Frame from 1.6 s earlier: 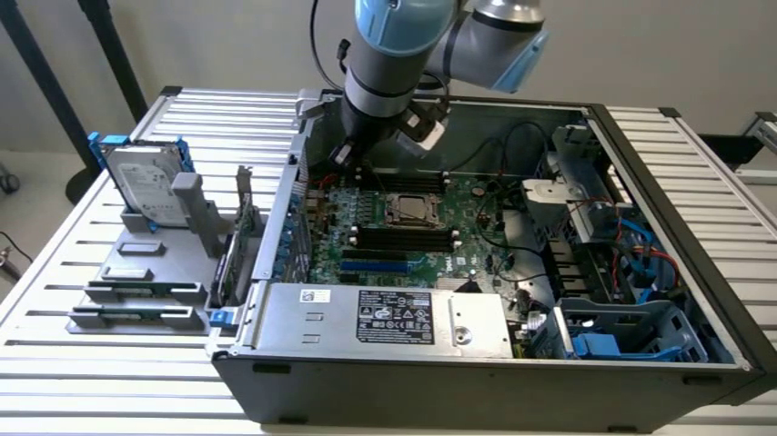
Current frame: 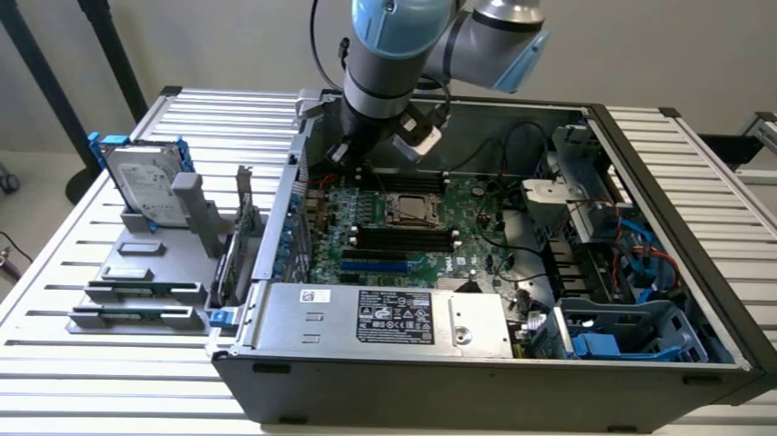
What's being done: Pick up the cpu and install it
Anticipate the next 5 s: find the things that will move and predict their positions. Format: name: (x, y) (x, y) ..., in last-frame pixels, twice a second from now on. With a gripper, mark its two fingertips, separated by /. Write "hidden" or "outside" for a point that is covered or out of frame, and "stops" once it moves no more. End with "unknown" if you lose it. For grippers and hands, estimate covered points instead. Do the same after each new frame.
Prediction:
metal CPU socket lever: (376, 177) (376, 177) (376, 177) (377, 176) (378, 176) (382, 174) (387, 173) (394, 176) (402, 179) stops
gripper: (358, 163)/(359, 163) (359, 163)/(359, 163) (359, 166)/(360, 165) (360, 166)/(361, 166) (364, 166)/(364, 165) (370, 166)/(370, 166) (377, 166)/(377, 165) (384, 165)/(385, 165) (391, 165)/(392, 165) (391, 170)/(392, 169) (393, 173)/(393, 173)

